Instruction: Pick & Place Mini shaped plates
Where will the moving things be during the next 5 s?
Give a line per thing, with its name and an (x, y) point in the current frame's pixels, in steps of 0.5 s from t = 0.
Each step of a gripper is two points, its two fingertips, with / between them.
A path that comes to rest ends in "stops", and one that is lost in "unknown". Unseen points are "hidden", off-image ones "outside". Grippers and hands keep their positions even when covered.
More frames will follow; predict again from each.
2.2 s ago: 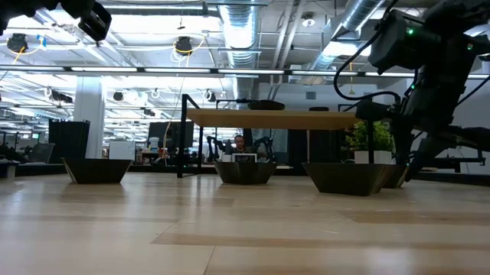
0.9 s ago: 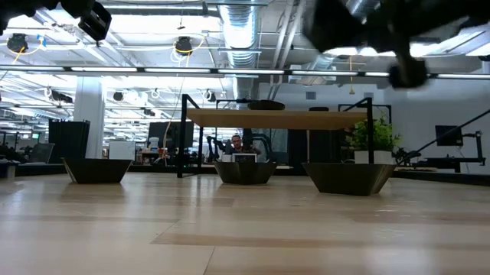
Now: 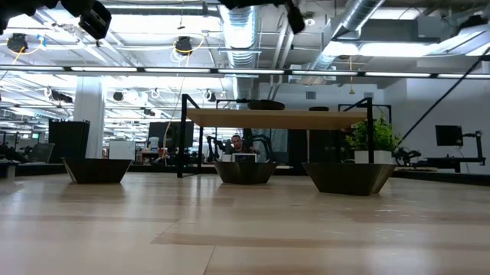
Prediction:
black scalloped mini plate: (239, 1) (212, 58) (216, 73) (219, 84) (222, 87) (221, 92) (218, 90) (219, 91) (219, 96) (220, 103) (220, 103)
robot's right gripper: (239, 3)/(239, 3) (225, 61)/(225, 61) (227, 86)/(227, 86) (232, 89)/(232, 89) (234, 91)/(234, 91) (232, 97)/(232, 97) (229, 95)/(229, 95) (231, 96)/(231, 96) (230, 95)/(232, 97) (229, 93)/(232, 96) (234, 33)/(234, 33)

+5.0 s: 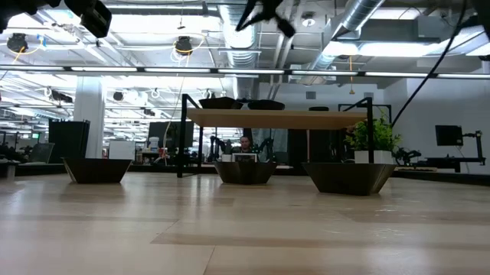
robot's left gripper: outside outside (137, 19)/outside (148, 13)/outside (146, 56)/(146, 38) (113, 114)/(118, 108) (111, 124)/(114, 120) (103, 150)/(108, 149) (104, 153)/(108, 153) (99, 167)/(103, 167) (99, 170)/(103, 170)
robot's right gripper: (234, 33)/(234, 33) outside outside outside outside outside outside outside outside outside outside

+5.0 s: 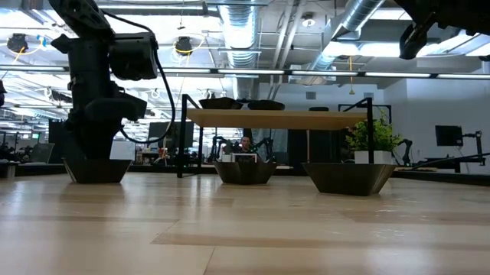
black angular mini plate: (96, 170) (99, 170) (135, 114) (187, 44) (221, 68) (229, 85) (225, 93) stops
robot's left gripper: (99, 170)/(103, 170) (103, 170)/(104, 170) (121, 136)/(121, 136) (188, 45)/(188, 45) (218, 67)/(218, 67) (219, 89)/(219, 89) (211, 93)/(211, 93) stops

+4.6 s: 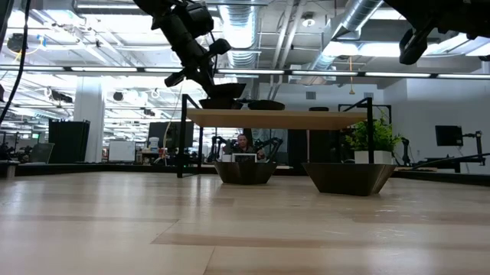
black angular mini plate: (226, 92) (224, 95) (222, 98) stops
robot's left gripper: (214, 94)/(214, 94) (213, 94)/(213, 94) (212, 95)/(213, 94) (211, 95)/(215, 92) (211, 63)/(215, 59) (174, 31)/(178, 25) (64, 83)/(69, 79) outside outside outside outside

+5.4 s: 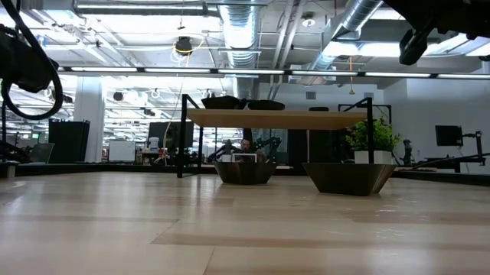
black faceted mini plate: hidden hidden (6, 132) (71, 99) (170, 50) (224, 35) (234, 59) (229, 84) (228, 93) stops
robot's left gripper: outside outside outside (51, 95)/(51, 95) (165, 57)/(165, 57) (215, 28)/(215, 28) (221, 56)/(221, 56) (215, 79)/(215, 79) (215, 93)/(215, 93) stops

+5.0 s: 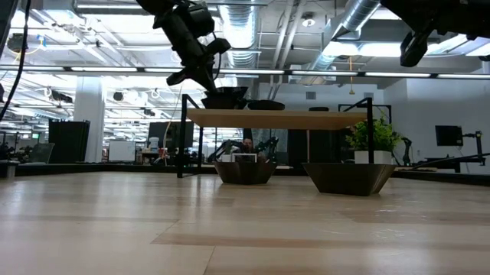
robot's left gripper: (213, 94)/(213, 94) (212, 95)/(212, 95) (215, 102)/(215, 102) (213, 100)/(217, 98) (214, 58)/(219, 53) (231, 55)/(236, 49) (220, 97)/(225, 92) (228, 112)/(230, 111) (242, 119)/(248, 113) (225, 134)/(233, 128) (224, 135)/(233, 128)

